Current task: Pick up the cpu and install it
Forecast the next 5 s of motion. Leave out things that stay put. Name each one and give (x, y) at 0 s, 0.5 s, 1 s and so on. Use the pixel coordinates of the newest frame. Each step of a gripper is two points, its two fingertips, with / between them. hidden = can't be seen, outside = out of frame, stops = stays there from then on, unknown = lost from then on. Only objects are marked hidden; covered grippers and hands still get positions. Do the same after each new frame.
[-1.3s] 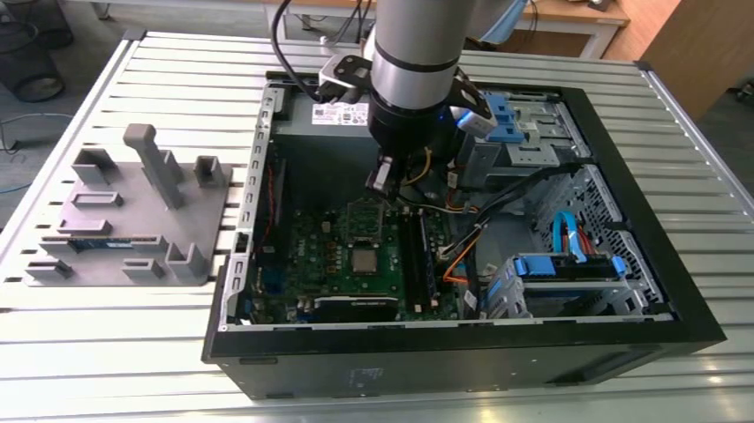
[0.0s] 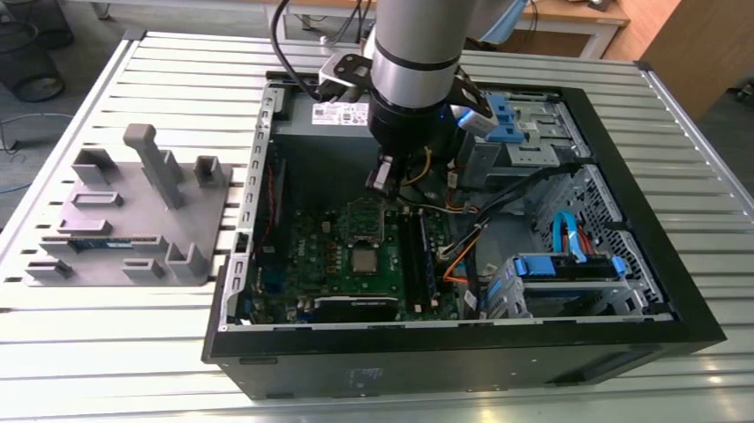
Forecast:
gripper: (394, 200)/(393, 200) (394, 200)/(393, 201) (394, 202)/(394, 202) (394, 203)/(394, 204) (394, 205)/(394, 205) (394, 206)/(394, 207) (394, 208)/(394, 208) (395, 210)/(394, 210) stops

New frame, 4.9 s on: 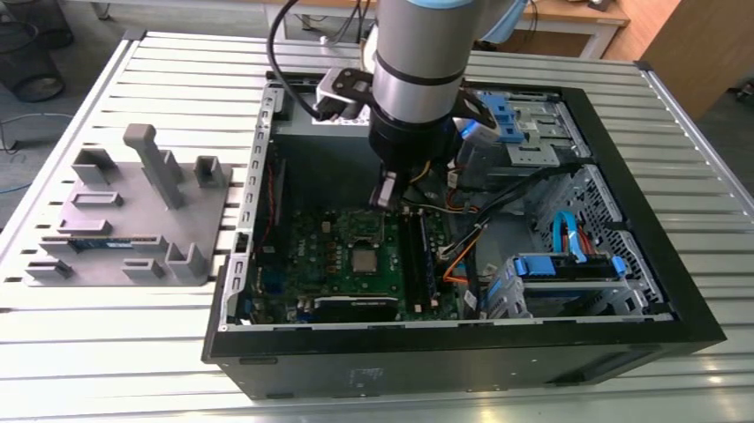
metal CPU socket load plate: (363, 227) (363, 228) (363, 230) (363, 231) (363, 239) (364, 248) (364, 257) stops

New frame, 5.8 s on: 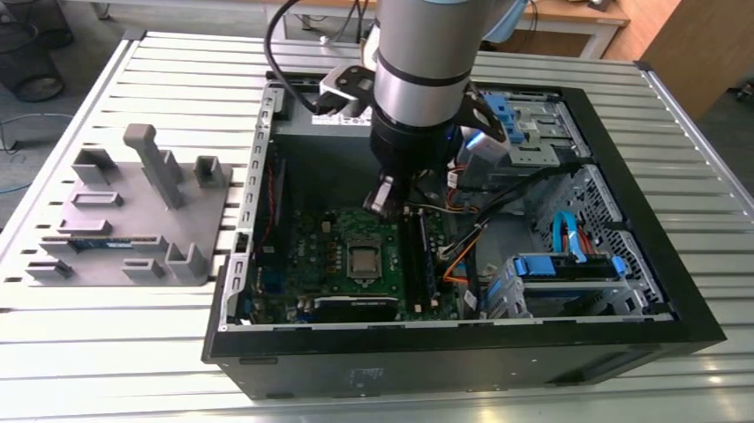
gripper: (397, 222)/(397, 222) (397, 223)/(397, 223) (398, 223)/(397, 223) (398, 223)/(397, 223) (398, 221)/(398, 221) (398, 218)/(398, 218) (398, 216)/(398, 217) (398, 213)/(397, 214) (397, 211)/(397, 211) (397, 207)/(396, 207) (396, 204)/(396, 204)

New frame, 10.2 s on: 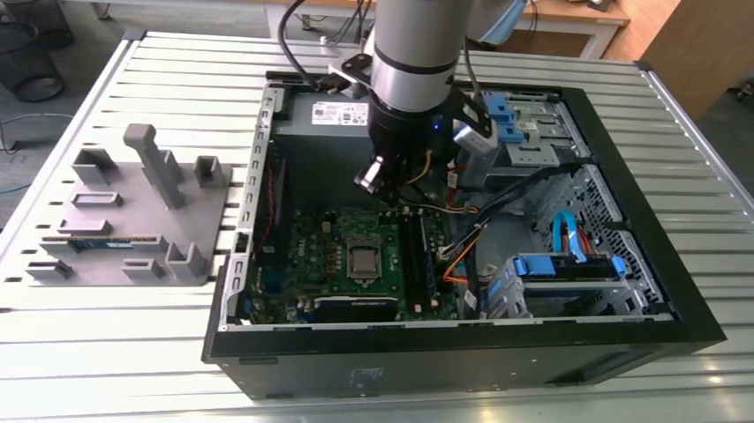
gripper: (394, 206)/(394, 207) (395, 210)/(394, 210) (395, 214)/(395, 215) (395, 219)/(395, 219) (396, 220)/(395, 221) stops

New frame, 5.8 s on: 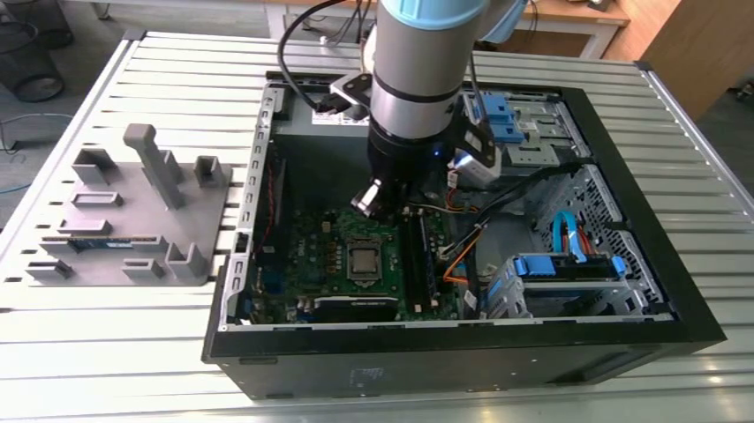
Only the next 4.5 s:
gripper: (395, 227)/(395, 227) (395, 228)/(395, 228) (394, 228)/(394, 229) (391, 230)/(390, 230) (391, 231)/(390, 231) (391, 233)/(391, 233) (389, 234)/(389, 234) (388, 236)/(388, 236) (388, 240)/(388, 240) (389, 243)/(388, 243)

